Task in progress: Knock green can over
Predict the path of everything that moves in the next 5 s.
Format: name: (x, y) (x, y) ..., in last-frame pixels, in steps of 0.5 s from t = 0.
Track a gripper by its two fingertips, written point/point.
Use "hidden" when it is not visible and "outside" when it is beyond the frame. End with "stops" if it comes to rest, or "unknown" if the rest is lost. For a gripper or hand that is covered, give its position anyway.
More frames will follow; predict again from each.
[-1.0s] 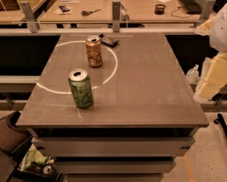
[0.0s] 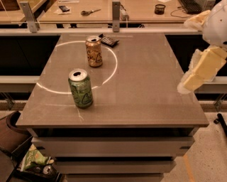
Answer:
robot gripper: (181, 90)/(186, 24) (156, 88)/(165, 26) (132, 86)/(145, 27) (115, 85)/(131, 30) (113, 89)/(130, 39) (111, 94)/(128, 48) (106, 98)/(122, 53) (98, 100)/(113, 55) (90, 102)/(105, 58) (86, 104)/(100, 61) (81, 101)/(93, 64)

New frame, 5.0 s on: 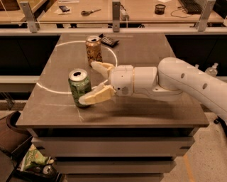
green can: (81, 89) (81, 87) (81, 85) (80, 84) (81, 82) (89, 76) (97, 75) (102, 79) (105, 87) (102, 92) (99, 94)
robot gripper: (81, 101)/(93, 64) (78, 91)/(86, 70) (78, 89)/(84, 71) (77, 88)/(84, 71) (78, 86)/(85, 69) (85, 79)/(89, 63) (91, 77)/(95, 63) (95, 81)/(99, 68) (96, 90)/(100, 76) (93, 96)/(96, 82) (90, 99)/(94, 85)

